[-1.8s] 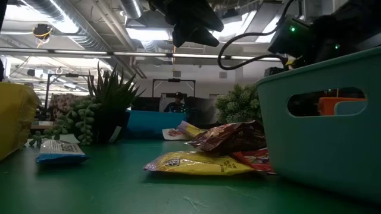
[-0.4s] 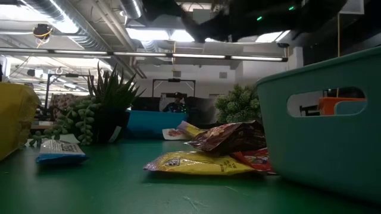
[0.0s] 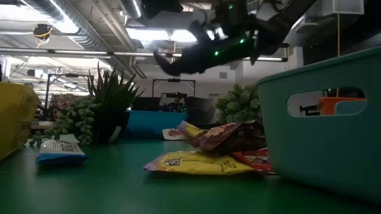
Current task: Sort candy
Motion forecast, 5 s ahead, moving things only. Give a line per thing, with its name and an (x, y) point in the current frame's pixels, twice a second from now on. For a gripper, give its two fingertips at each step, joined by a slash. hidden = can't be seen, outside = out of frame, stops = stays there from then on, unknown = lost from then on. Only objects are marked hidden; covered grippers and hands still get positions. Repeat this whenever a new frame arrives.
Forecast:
yellow candy packet with purple edge: (193, 131) (193, 131) (193, 131) (193, 131) (193, 131) (193, 131) (192, 132) (191, 134) (192, 134) (198, 108) (146, 55)
robot's left gripper: (182, 8)/outside (182, 8)/outside (182, 8)/outside (188, 17)/(187, 4) (211, 71)/(214, 72) (206, 118)/(209, 123) (200, 128)/(202, 132) (196, 136)/(197, 139) (198, 137)/(199, 138) (212, 108)/(212, 108) (149, 46)/(149, 46)
robot's right gripper: (166, 64)/(168, 64) (159, 76)/(161, 75) (161, 75)/(167, 73) (206, 31)/(204, 32) outside/(248, 4) (262, 12)/(250, 16) (262, 9)/(249, 13) (262, 9)/(249, 13) (269, 15)/(255, 19) (284, 7)/(269, 17) outside/(293, 5)

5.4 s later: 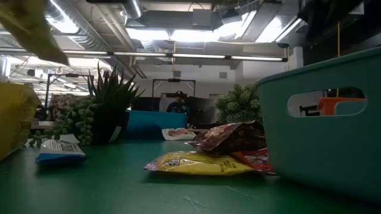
orange candy packet: (342, 110) (342, 110) (342, 110) (342, 110) (342, 110) (338, 114) (334, 119) (333, 120) (333, 120) hidden hidden
robot's left gripper: (12, 5)/(12, 5) outside (57, 22)/(39, 12) (109, 29)/(103, 20) (124, 37)/(122, 30) (129, 39)/(126, 32) (140, 37)/(138, 31) (142, 38)/(140, 32) (154, 47)/(154, 43) (159, 47)/(159, 43) (162, 46)/(163, 41)
robot's right gripper: (329, 23)/(309, 37) (341, 52)/(321, 62) (363, 40)/(336, 59) (369, 87)/(352, 94) (372, 116)/(361, 118) (368, 122)/(366, 122) (355, 114)/(350, 114) (367, 101)/(346, 103) (306, 30)/(286, 40) (315, 122)/(287, 119) (327, 150)/(296, 145)

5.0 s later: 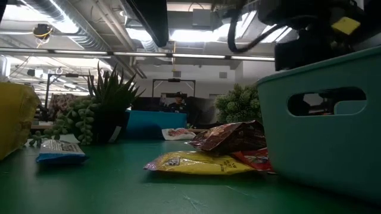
robot's left gripper: (162, 46)/(163, 41) (163, 45)/(164, 41) (163, 45)/(164, 40) (165, 44)/(167, 39) (166, 44)/(168, 39) (167, 44)/(168, 39) (179, 39)/(181, 33) (214, 56)/(229, 34) (209, 112)/(225, 98) (211, 144)/(228, 134) (209, 156)/(221, 153)
robot's right gripper: (327, 150)/(296, 145) (330, 162)/(301, 156) (313, 158)/(311, 158) (293, 104)/(292, 104) (347, 71)/(345, 71) outside outside outside outside outside outside

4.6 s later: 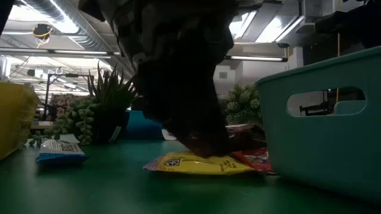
brown candy packet: (227, 140) (227, 136) (222, 97) (205, 70) (182, 74) (167, 92) (165, 101) hidden hidden hidden hidden
robot's left gripper: (208, 153)/(224, 146) (209, 156)/(219, 153) (221, 108)/(229, 100) (201, 70)/(206, 65) (184, 80)/(187, 79) (155, 91)/(157, 92) (152, 92)/(157, 94) (148, 86)/(154, 86) (138, 53)/(143, 50) stops
robot's right gripper: outside outside outside outside/(380, 70) outside/(349, 69) (353, 65)/(318, 63) (281, 66)/(261, 63) (208, 62)/(202, 61) (193, 115)/(191, 110) (187, 131)/(187, 126) (188, 139)/(186, 133)

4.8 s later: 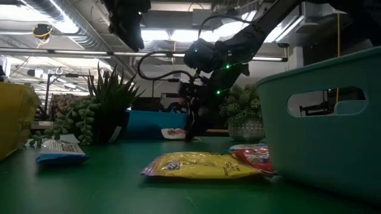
white and red candy packet: (180, 134) (179, 134) (179, 134) (179, 134) (169, 115) (159, 96) (159, 91) hidden hidden hidden hidden
robot's left gripper: (139, 51)/(143, 48) (139, 50)/(144, 47) (140, 50)/(144, 47) (140, 50)/(144, 47) (140, 50)/(145, 47) (140, 50)/(145, 47) (140, 50)/(145, 47) (140, 50)/(145, 47) (140, 50)/(145, 47) (143, 44)/(146, 40) (149, 31)/(151, 23)
robot's right gripper: (186, 135)/(185, 129) (190, 141)/(187, 136) (191, 142)/(188, 137) (188, 136)/(186, 134) (179, 117)/(177, 115) (165, 94)/(165, 92) (164, 89)/(165, 87) (164, 91)/(166, 85) (184, 75)/(180, 72) (281, 64)/(247, 74) (295, 113)/(255, 113)

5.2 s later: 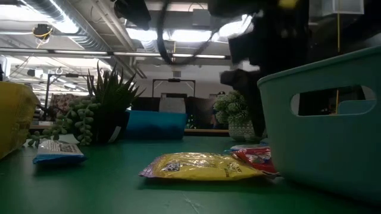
blue and white candy packet: (252, 149) (252, 149) (252, 149) (251, 149) (250, 149) (250, 149) (251, 149) (252, 136) (254, 101) (287, 49) (341, 23)
robot's right gripper: (297, 138)/(258, 132) (279, 144)/(243, 134) (275, 144)/(240, 133) (273, 144)/(237, 133) (272, 155)/(236, 144) (279, 157)/(242, 148) (271, 155)/(256, 152) (270, 149)/(252, 146) (264, 101)/(247, 102) (334, 40)/(306, 53) outside/(350, 34)

